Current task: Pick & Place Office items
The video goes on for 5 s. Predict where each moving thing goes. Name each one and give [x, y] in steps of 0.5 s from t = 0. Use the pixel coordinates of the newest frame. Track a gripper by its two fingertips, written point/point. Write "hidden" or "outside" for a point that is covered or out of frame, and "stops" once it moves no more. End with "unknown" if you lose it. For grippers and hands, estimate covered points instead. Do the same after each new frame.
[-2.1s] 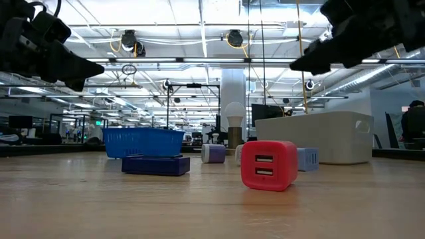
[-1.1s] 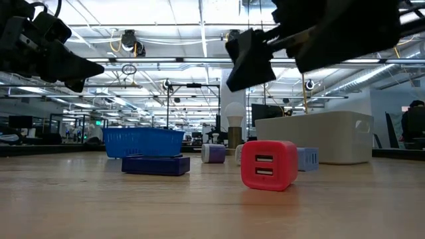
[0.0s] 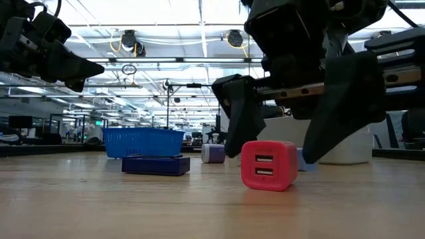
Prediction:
pink-red cube USB charger: [269, 165] [272, 166] [255, 76] [262, 26] [290, 19] [309, 18] [297, 39] hidden hidden hidden hidden
robot's right gripper: [275, 114]/[228, 118] [267, 121]/[239, 123] [249, 81]/[229, 88] outside outside [311, 14]/[303, 23] [296, 31]/[293, 38] [301, 106]/[303, 107] [299, 130]/[301, 130] [298, 132]/[301, 131] [293, 74]/[294, 80]

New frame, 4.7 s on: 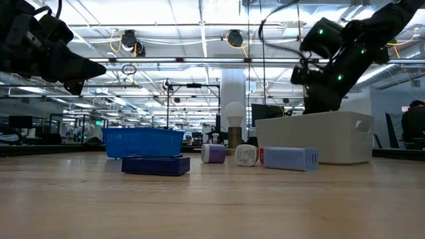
robot's left gripper: [104, 72]/[104, 71] [104, 72]/[103, 71] [107, 73]/[106, 72] [108, 86]/[107, 85] [107, 92]/[107, 91] [110, 87]/[110, 87] [136, 67]/[136, 67] [156, 114]/[151, 113] [159, 132]/[139, 138] [159, 137]/[140, 139] [156, 155]/[136, 162]
robot's right gripper: [295, 122]/[298, 123] [303, 38]/[301, 45] [322, 55]/[322, 55] [321, 62]/[321, 62] [321, 66]/[321, 66] [321, 66]/[321, 66] [321, 64]/[321, 64] [321, 69]/[321, 69] stops

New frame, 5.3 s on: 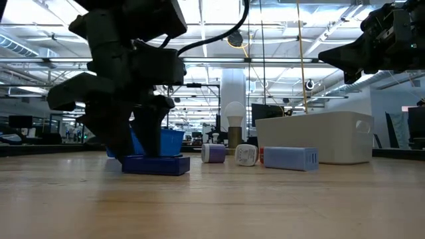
small flat black box: [161, 161] [168, 137] [171, 123] hidden [114, 21] [106, 42] [101, 55] [102, 55] [118, 40] [133, 59] [144, 104]
robot's left gripper: [162, 155]/[143, 162] [161, 156]/[151, 159] [171, 64]/[163, 61] [136, 2]/outside [114, 32]/[112, 27] [104, 47]/[102, 42] [104, 63]/[100, 60] [104, 62]/[100, 59] [114, 33]/[113, 27] [138, 64]/[141, 62] [144, 111]/[148, 110]

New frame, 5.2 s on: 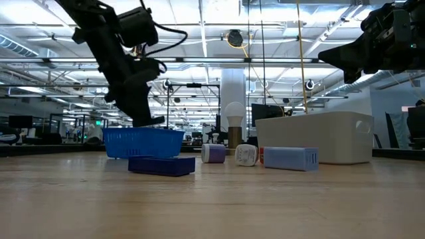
robot's left gripper: [144, 121]/[149, 120] [152, 135]/[159, 134] [152, 144]/[158, 145] [151, 145]/[161, 145] [159, 113]/[166, 110] [152, 27]/[152, 25] [126, 12]/[126, 12] [121, 24]/[121, 24] [102, 34]/[102, 34] [104, 57]/[104, 57] [103, 65]/[102, 65]

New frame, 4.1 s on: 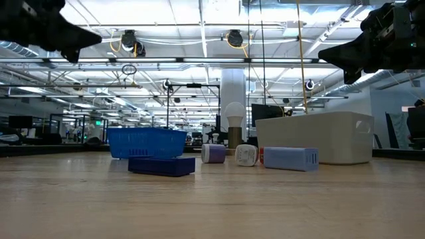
light blue multi-port charger: [291, 159] [291, 159] [291, 159] [291, 159] [291, 159] [291, 159] [291, 159] [291, 159] [290, 159] [289, 159] [284, 151]
robot's left gripper: [102, 40]/[102, 40] [103, 57]/[103, 57] [103, 65]/[103, 65] [103, 66]/[102, 65] [103, 66]/[102, 65] [103, 66]/[102, 65] [103, 66]/[102, 65] [100, 67]/[99, 66] stops
robot's right gripper: [321, 68]/[321, 68] [321, 68]/[321, 68] [321, 68]/[321, 68] [321, 68]/[321, 68] [313, 54]/[313, 54] [289, 57]/[288, 58] [285, 71]/[274, 72] [298, 104]/[267, 103] [293, 126]/[264, 121] [292, 124]/[263, 124] [294, 148]/[262, 146]

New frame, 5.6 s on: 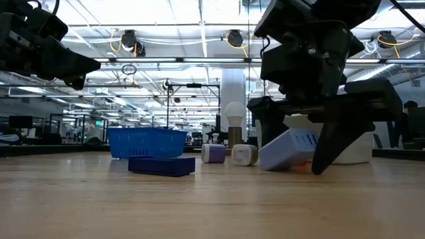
light blue multi-port charger: [290, 149] [290, 155] [283, 156] [282, 155] [288, 63] [304, 7] [328, 11] [336, 31] [333, 32] [321, 37] [302, 55]
robot's right gripper: [301, 147]/[265, 144] [297, 148]/[262, 139] [293, 147]/[261, 139] [285, 144]/[261, 137] [286, 52]/[259, 62] outside outside/[320, 15] [337, 20]/[325, 34] [333, 33]/[323, 46] [319, 6]/[315, 17] [299, 50]/[299, 53]

